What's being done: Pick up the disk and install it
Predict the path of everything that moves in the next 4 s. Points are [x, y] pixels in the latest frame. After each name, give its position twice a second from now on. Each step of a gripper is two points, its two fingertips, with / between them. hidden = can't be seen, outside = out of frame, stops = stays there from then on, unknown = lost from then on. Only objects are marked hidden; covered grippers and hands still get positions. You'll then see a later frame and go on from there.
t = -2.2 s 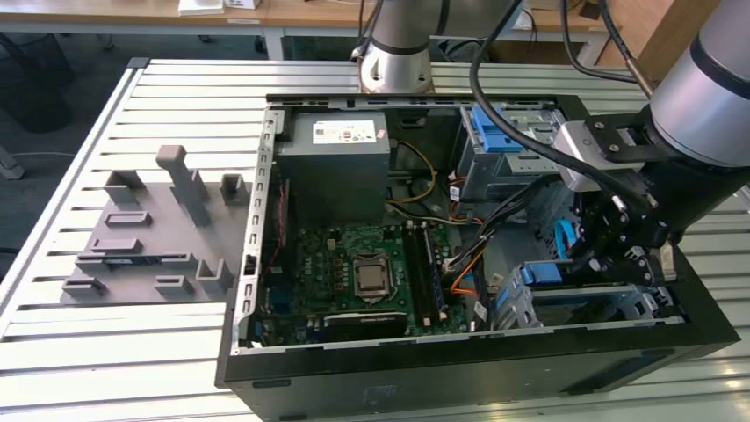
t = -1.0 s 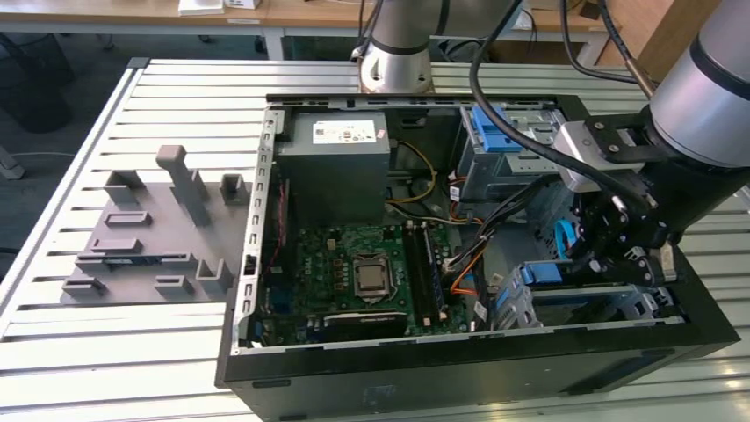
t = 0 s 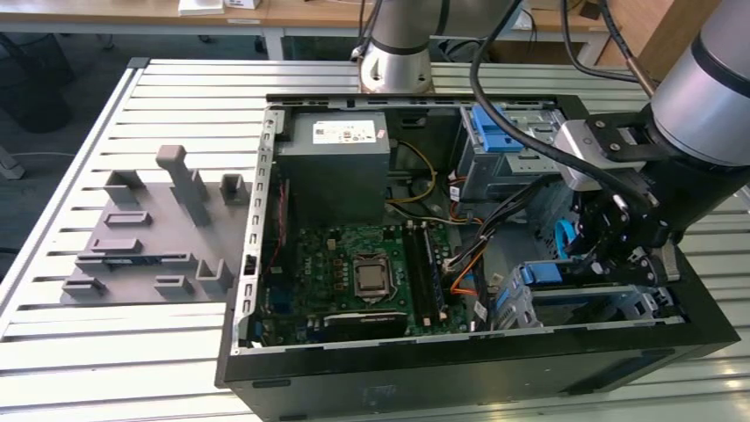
gripper: [579, 253]/[587, 271] [580, 252]/[589, 270] [580, 251]/[589, 270] [581, 250]/[590, 269] [582, 249]/[591, 267] [584, 246]/[593, 265] [587, 243]/[596, 262] [589, 246]/[595, 257] [592, 251]/[592, 252]

